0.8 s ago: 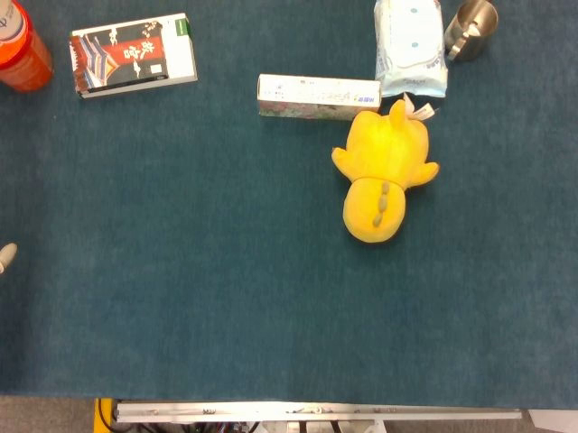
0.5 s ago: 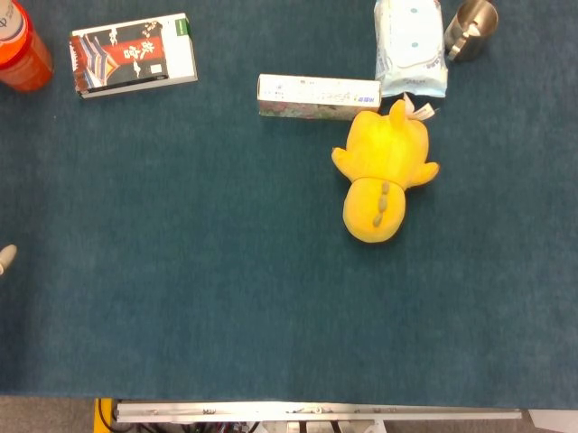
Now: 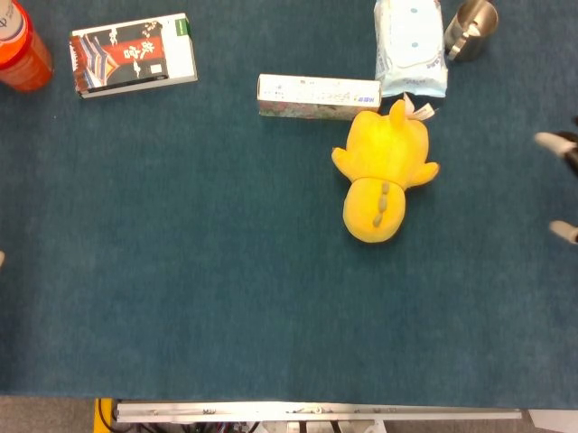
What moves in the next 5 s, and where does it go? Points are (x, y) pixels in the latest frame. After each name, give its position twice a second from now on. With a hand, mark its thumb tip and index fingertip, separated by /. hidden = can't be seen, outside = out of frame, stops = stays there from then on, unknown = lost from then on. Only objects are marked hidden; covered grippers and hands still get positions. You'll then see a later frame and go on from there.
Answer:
right robot hand: (553, 226)/(538, 137) (424, 217)/(414, 130) (388, 203)/(374, 119) (358, 191)/(341, 109) (356, 182)/(339, 100) (355, 167)/(344, 85) (350, 157)/(342, 78) (345, 152)/(340, 75) (344, 148)/(338, 68) (345, 146)/(341, 68) (349, 141)/(347, 63)

